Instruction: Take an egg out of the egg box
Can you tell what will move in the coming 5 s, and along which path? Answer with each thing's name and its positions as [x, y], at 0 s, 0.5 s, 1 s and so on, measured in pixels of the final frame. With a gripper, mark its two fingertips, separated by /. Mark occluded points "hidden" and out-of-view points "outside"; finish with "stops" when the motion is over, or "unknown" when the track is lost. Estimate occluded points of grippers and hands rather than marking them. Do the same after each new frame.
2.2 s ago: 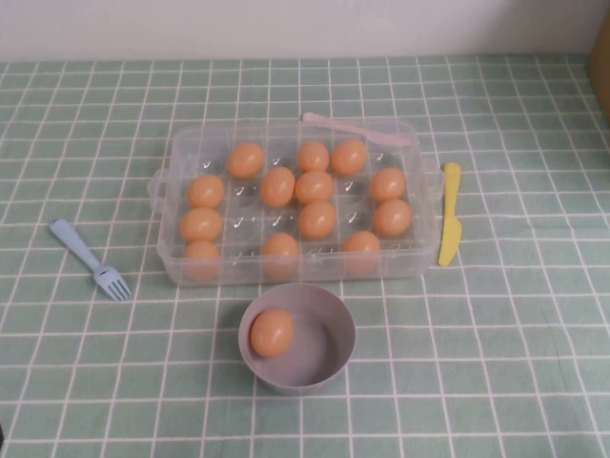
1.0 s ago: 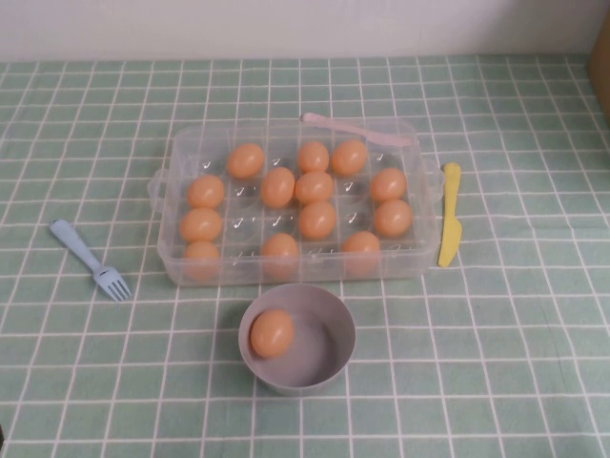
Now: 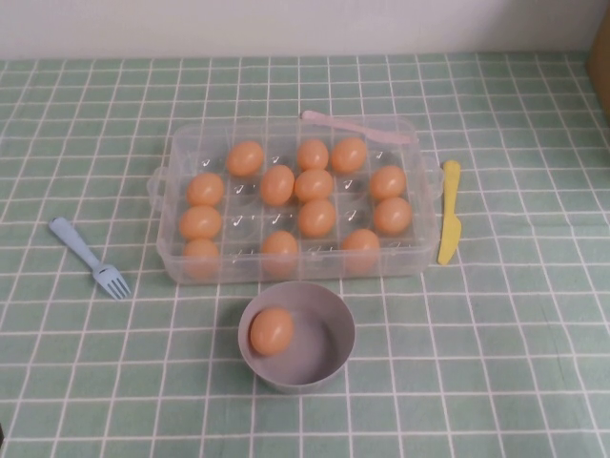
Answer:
robot's right gripper: outside outside [588, 218]/[588, 218] [422, 211]/[423, 211] [370, 215]/[389, 204] [375, 214]/[415, 205] [359, 217]/[403, 218] [366, 211]/[409, 214] [368, 220]/[410, 223] [371, 218]/[405, 220] [373, 218]/[402, 221]

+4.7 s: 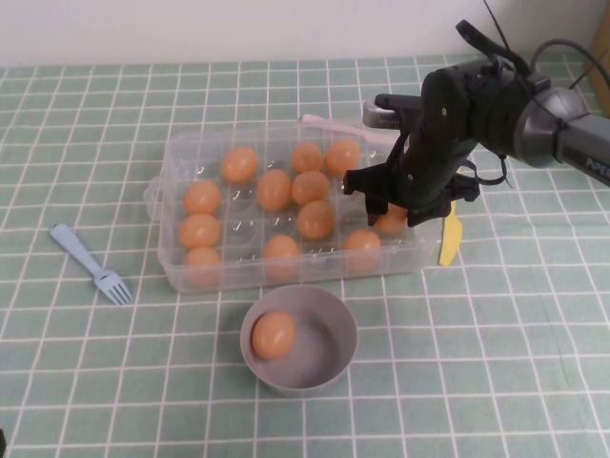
brown egg: [391, 216] [389, 213] [387, 211] [387, 212] [388, 213] [396, 215] [405, 218] [407, 215] [409, 212] [409, 204] [410, 195]
clear plastic egg box: [295, 204] [293, 203] [292, 202] [292, 203] [293, 204] [300, 204] [312, 207] [314, 206] stops
robot's right gripper: [372, 218]/[405, 220] [374, 224]/[404, 226] [363, 191]/[395, 184] [361, 202]/[397, 174] [364, 215]/[400, 189] [364, 221]/[402, 197] [374, 222]/[414, 201] [378, 217]/[419, 197] [380, 224]/[422, 205] [387, 224]/[418, 210] [391, 223]/[417, 211]

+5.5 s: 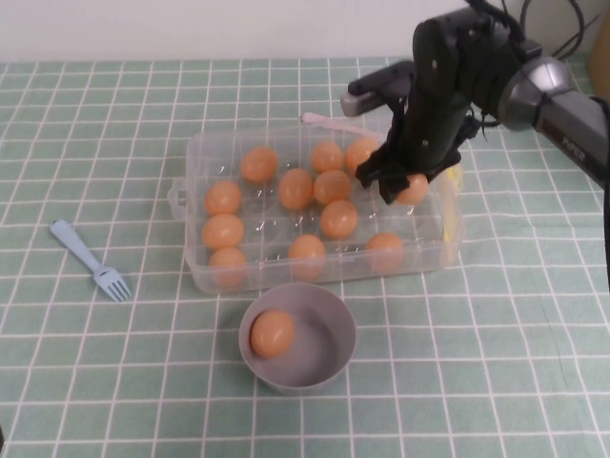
brown egg: [410, 187] [389, 144] [355, 236] [329, 320] [314, 338] [313, 344] [315, 347] [315, 346] [316, 357] [312, 362] [307, 364]
robot's right gripper: [389, 195]/[416, 182] [356, 142]/[386, 133] [338, 240]/[371, 228] [300, 348]/[331, 326] [286, 353]/[315, 333] [289, 350]/[316, 329] [292, 360]/[319, 339] [293, 357]/[320, 336] [293, 357]/[323, 334] [274, 306]/[300, 286] [351, 213]/[352, 212]

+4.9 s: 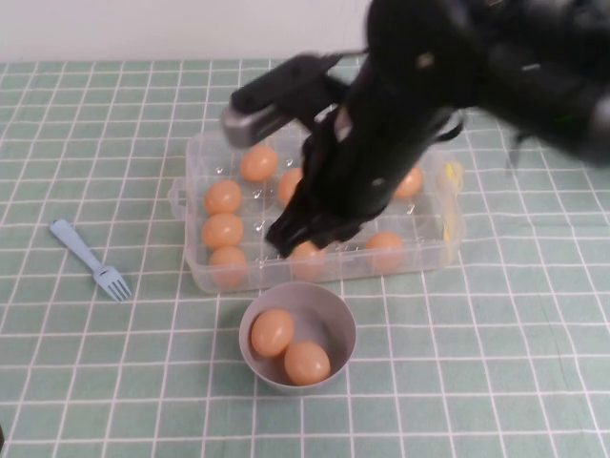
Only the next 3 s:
robot's right gripper: [315, 238]/[316, 237] [489, 238]/[490, 238] [564, 245]/[565, 245] outside outside outside outside

